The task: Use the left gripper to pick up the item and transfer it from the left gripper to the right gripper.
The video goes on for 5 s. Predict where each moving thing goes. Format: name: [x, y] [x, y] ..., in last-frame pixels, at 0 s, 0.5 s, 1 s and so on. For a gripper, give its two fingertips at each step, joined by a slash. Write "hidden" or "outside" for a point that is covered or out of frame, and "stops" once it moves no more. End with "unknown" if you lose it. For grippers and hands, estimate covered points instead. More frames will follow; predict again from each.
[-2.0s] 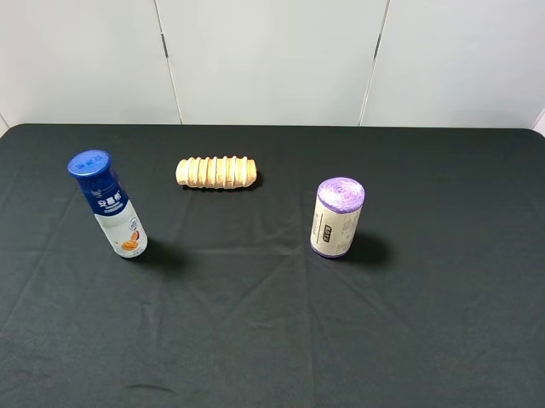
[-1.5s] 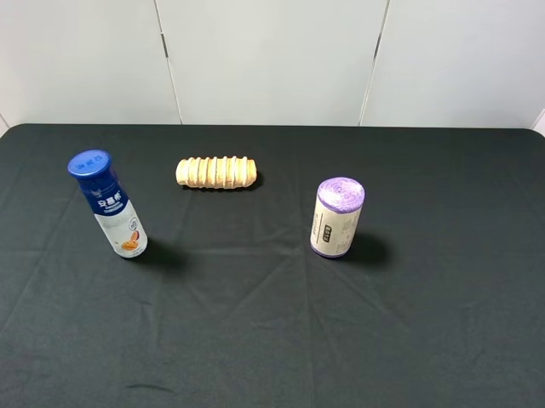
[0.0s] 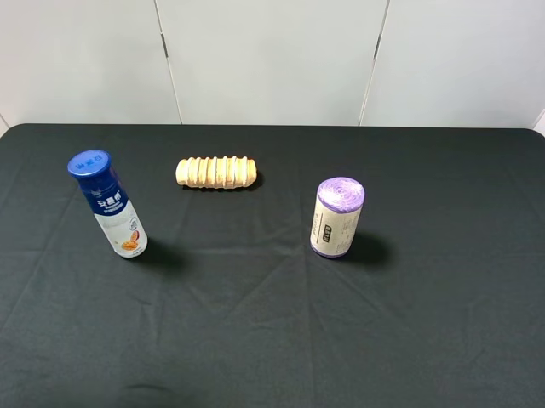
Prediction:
blue and white yogurt bottle: [109, 205] [109, 205] [109, 205] [109, 205] [109, 205] [111, 203] [110, 202] [93, 171] [128, 159] [177, 153] [213, 164]
left gripper: outside [0, 119]/[26, 138] [28, 157]/[107, 175] [55, 188]/[130, 208] [74, 204]/[137, 221] [88, 206]/[126, 214] [88, 205]/[125, 213] [69, 172]/[109, 179] [101, 160]/[139, 158] [147, 156]/[182, 144] [180, 172]/[214, 153]
right gripper: outside outside outside outside outside outside outside outside outside [538, 231]/[543, 166] [484, 229]/[523, 160]

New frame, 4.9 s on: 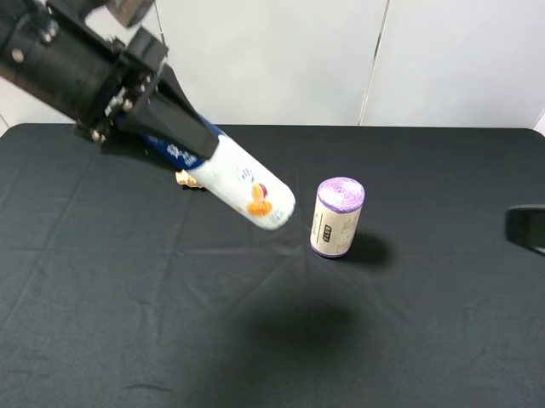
blue and white yogurt bottle: [212, 163] [218, 167] [220, 168] [220, 168] [222, 164] [226, 158] [229, 154] stops
left gripper: [178, 170]/[213, 151] [188, 178]/[219, 159] [192, 181]/[221, 161] [192, 181]/[222, 160] [194, 177]/[225, 156] [198, 172]/[229, 149] [200, 168]/[235, 142] [197, 168]/[244, 130] [183, 162]/[240, 120] [136, 137]/[196, 113] [58, 106]/[126, 98]
right gripper: [507, 224]/[543, 157] [410, 244]/[454, 167] [300, 233]/[349, 155] [239, 224]/[288, 150] [230, 218]/[275, 153] [230, 208]/[271, 154] [231, 201]/[269, 155] [232, 203]/[271, 157] stops

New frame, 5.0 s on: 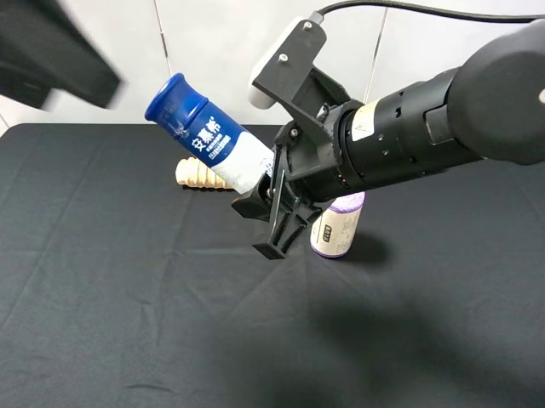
blue and white yogurt bottle: [232, 155] [233, 154] [233, 153] [235, 152] [237, 154] [270, 116] [330, 118] [396, 141] [422, 173] [411, 196] [412, 197]
right gripper: [233, 205]/[272, 158] [232, 204]/[272, 158] [232, 203]/[273, 158] [231, 203]/[273, 159] [232, 205]/[275, 161] [260, 167]/[302, 129] [317, 162]/[357, 132] [381, 176]/[417, 156] [408, 201]/[440, 186] [399, 223]/[430, 207] [400, 223]/[431, 207]

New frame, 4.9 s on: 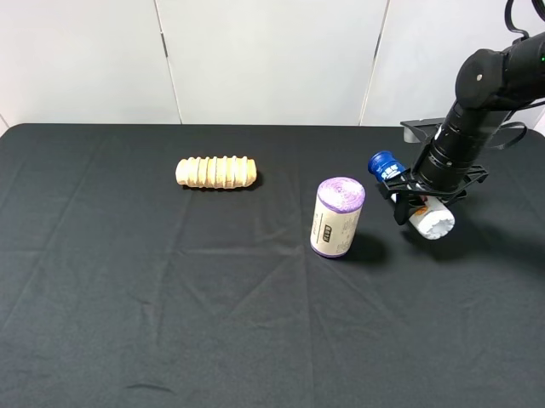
right gripper: [399, 223]/[430, 207] [401, 223]/[436, 207] [397, 223]/[443, 208] [395, 224]/[448, 209] [411, 201]/[471, 188] [449, 187]/[520, 175] [498, 226]/[543, 215] [536, 276]/[543, 268] outside outside outside

